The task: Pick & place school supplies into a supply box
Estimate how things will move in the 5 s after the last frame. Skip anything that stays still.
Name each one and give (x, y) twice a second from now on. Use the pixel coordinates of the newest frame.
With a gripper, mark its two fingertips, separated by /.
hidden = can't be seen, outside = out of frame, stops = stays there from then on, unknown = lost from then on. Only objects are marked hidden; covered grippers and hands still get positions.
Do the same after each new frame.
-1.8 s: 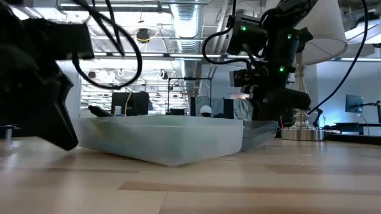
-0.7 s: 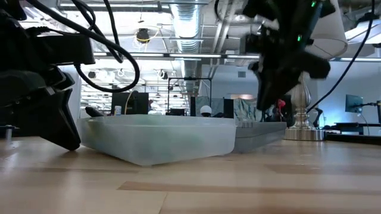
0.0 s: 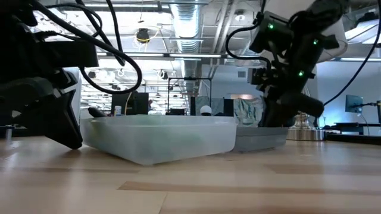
translucent plastic supply box with hinged lid: (179, 139) (182, 139) (182, 139) (183, 138) (184, 138) (184, 134) (184, 127) (183, 119) (183, 120) (187, 140) (187, 140)
robot's left gripper: (77, 144)/(75, 149) (78, 145)/(77, 149) (78, 145)/(77, 150) (78, 145)/(77, 150) (80, 145)/(79, 150) (80, 145)/(79, 150) (80, 145)/(79, 150) (81, 145)/(80, 149) (82, 145)/(80, 149) stops
robot's right gripper: (265, 133)/(263, 131) (258, 138)/(256, 136) (253, 144)/(251, 142) (254, 138)/(250, 137) (251, 135)/(248, 134) (248, 120)/(244, 119) (241, 100)/(238, 98) (235, 75)/(231, 75) (230, 65)/(227, 65) (222, 51)/(219, 51) (259, 104)/(256, 103)

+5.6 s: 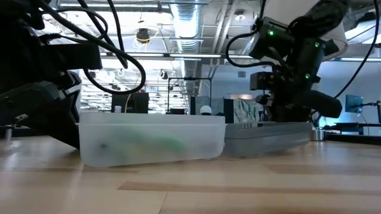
translucent plastic supply box with hinged lid: (187, 140) (187, 139) (185, 135) (180, 125) (171, 111) (156, 103) (147, 103) (136, 115) (131, 123) (138, 123) (152, 125)
robot's left gripper: (85, 144)/(83, 149) (84, 147)/(82, 151) (84, 147)/(82, 151) (84, 147)/(82, 151) (84, 146)/(82, 150) (86, 145)/(84, 149) (88, 144)/(87, 148) (49, 139)/(46, 144) (37, 83)/(33, 83) (69, 107)/(66, 108) (102, 117)/(102, 119)
robot's right gripper: (274, 145)/(270, 143) (263, 146)/(259, 144) (251, 144)/(247, 143) (247, 131)/(243, 131) (234, 100)/(230, 101) (215, 60)/(211, 62) (199, 77)/(195, 78) (179, 75)/(176, 76) (163, 46)/(160, 48) (143, 70)/(141, 72) (148, 87)/(147, 89)

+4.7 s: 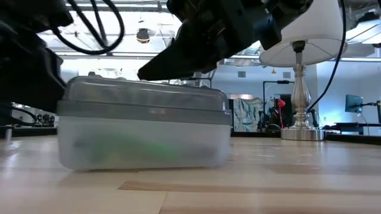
translucent plastic supply box with hinged lid: (143, 124) (158, 125) (166, 127) (160, 127) (162, 127) (181, 127) (193, 128) (205, 128) (200, 128) (195, 127) (190, 127)
robot's left gripper: (84, 114)/(83, 116) (112, 119)/(113, 122) (114, 120)/(115, 123) (116, 114)/(116, 117) (113, 114)/(113, 117) (122, 115)/(123, 118) (134, 120)/(135, 123) (141, 120)/(142, 122) (144, 119)/(144, 122) (151, 119)/(152, 122) (150, 121)/(151, 124)
robot's right gripper: (142, 73)/(140, 75) (151, 92)/(151, 94) (158, 103)/(158, 105) (159, 119)/(159, 119) (163, 96)/(162, 97) (206, 101)/(204, 101) (228, 101)/(227, 99) (256, 99)/(254, 97) (241, 126)/(240, 123) (232, 126)/(232, 123) (231, 127)/(230, 124)

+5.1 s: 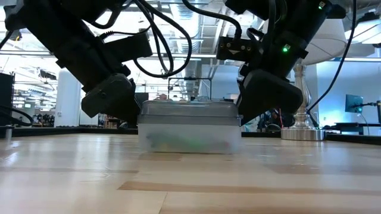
translucent plastic supply box with hinged lid: (189, 127) (194, 127) (196, 127) (196, 127) stops
robot's left gripper: (150, 121)/(151, 124) (150, 121)/(151, 124) (150, 121)/(151, 124) (149, 121)/(150, 124) (152, 106)/(153, 109) (148, 26)/(148, 25) outside outside outside (126, 26)/(125, 23) (118, 36)/(116, 33)
robot's right gripper: (231, 127)/(231, 124) (233, 127)/(232, 124) (233, 127)/(233, 124) (236, 129)/(236, 125) (241, 111)/(240, 108) (246, 30)/(245, 29) outside outside outside (336, 11)/(329, 15) (321, 34)/(315, 37)

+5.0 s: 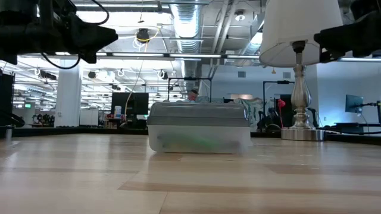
robot's left gripper: (118, 36)/(116, 33) (116, 33)/(114, 30) (102, 29)/(99, 26) (99, 40)/(96, 37) (99, 46)/(96, 43) stops
robot's right gripper: (321, 34)/(315, 37) (312, 48)/(307, 50) (310, 48)/(306, 50) (310, 49)/(305, 51) (312, 45)/(307, 47) (311, 48)/(307, 50) stops

